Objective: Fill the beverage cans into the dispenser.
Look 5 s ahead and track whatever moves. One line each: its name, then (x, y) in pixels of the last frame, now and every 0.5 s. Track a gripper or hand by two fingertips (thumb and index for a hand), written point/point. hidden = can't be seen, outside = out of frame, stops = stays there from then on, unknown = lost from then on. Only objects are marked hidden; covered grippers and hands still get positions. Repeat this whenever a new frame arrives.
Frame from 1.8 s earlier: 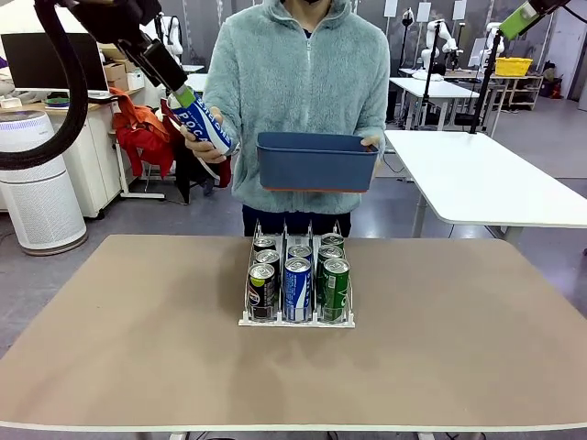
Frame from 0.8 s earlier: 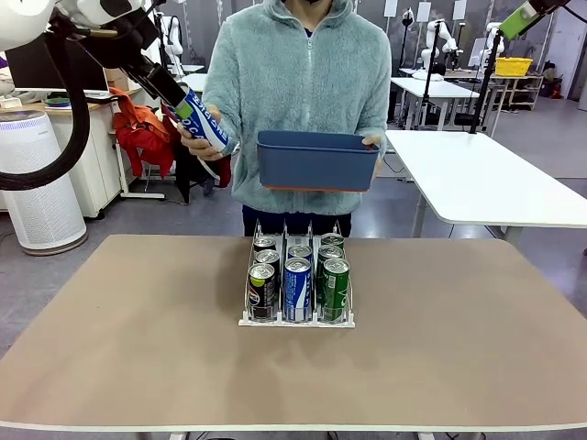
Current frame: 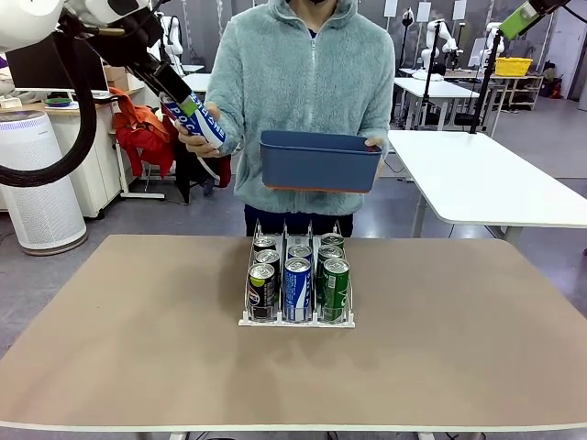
blue plastic bin: (320, 161) (321, 161) (321, 161) (320, 161) (319, 161) (321, 162) (320, 162) (315, 167) (309, 172) (310, 169) (313, 163)
hand on the left: (216, 114)/(187, 133) (216, 113)/(186, 131) (216, 113)/(185, 130) (215, 113)/(185, 131) (213, 114)/(183, 132) (214, 114)/(184, 133) (215, 115)/(184, 134) (227, 133)/(209, 155) (243, 155)/(240, 183) (248, 153)/(250, 183) (252, 145)/(254, 177)
hand on the right: (366, 143)/(378, 169) (367, 143)/(379, 169) (367, 143)/(379, 169) (366, 143)/(378, 169) (366, 143)/(378, 170) (367, 144)/(379, 170) (366, 143)/(378, 170) (361, 147)/(373, 174) (355, 153)/(368, 178) (357, 149)/(369, 175) (361, 143)/(371, 170)
robot's left gripper: (192, 111)/(165, 92) (200, 114)/(173, 97) (198, 115)/(182, 104) stops

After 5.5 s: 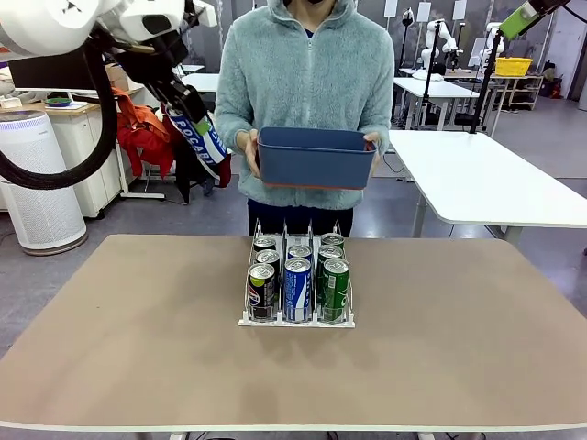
blue Pocari Sweat can: (196, 131) (214, 169) (230, 195) (240, 206) (262, 227) (287, 255) (297, 278) (302, 288) (296, 287) stops
robot's left gripper: (204, 129)/(187, 118) (221, 166)/(204, 152) (245, 201)/(229, 188) (244, 200)/(227, 186) (274, 225)/(252, 212) (310, 261)/(287, 247) (317, 287)/(297, 271) (316, 288)/(297, 272) (307, 288)/(288, 271) stops

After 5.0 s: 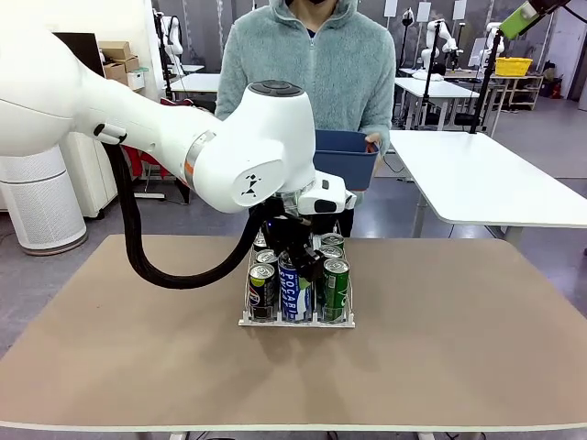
blue Pocari Sweat can: (295, 286) (298, 280) (296, 272) (297, 278) (299, 282) (300, 285) stops
robot's left gripper: (306, 287)/(289, 271) (311, 280)/(294, 265) (304, 271)/(289, 256) (307, 283)/(292, 268) (312, 286)/(297, 271) (311, 291)/(296, 276) (319, 296)/(295, 273) (321, 288)/(294, 264) (316, 282)/(287, 259) stops

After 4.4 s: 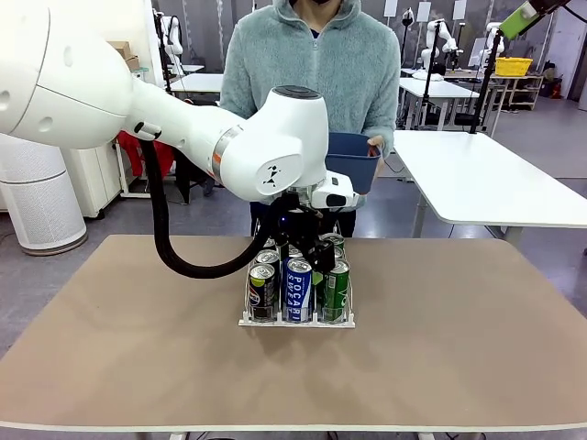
robot's left gripper: (318, 283)/(288, 260) (318, 282)/(289, 259) (310, 245)/(280, 226) (244, 170)/(217, 151) (216, 89)/(187, 71) (213, 58)/(182, 36) (214, 58)/(183, 37) (214, 59)/(184, 37) (214, 58)/(184, 36) (214, 42)/(183, 20) (214, 40)/(183, 17)

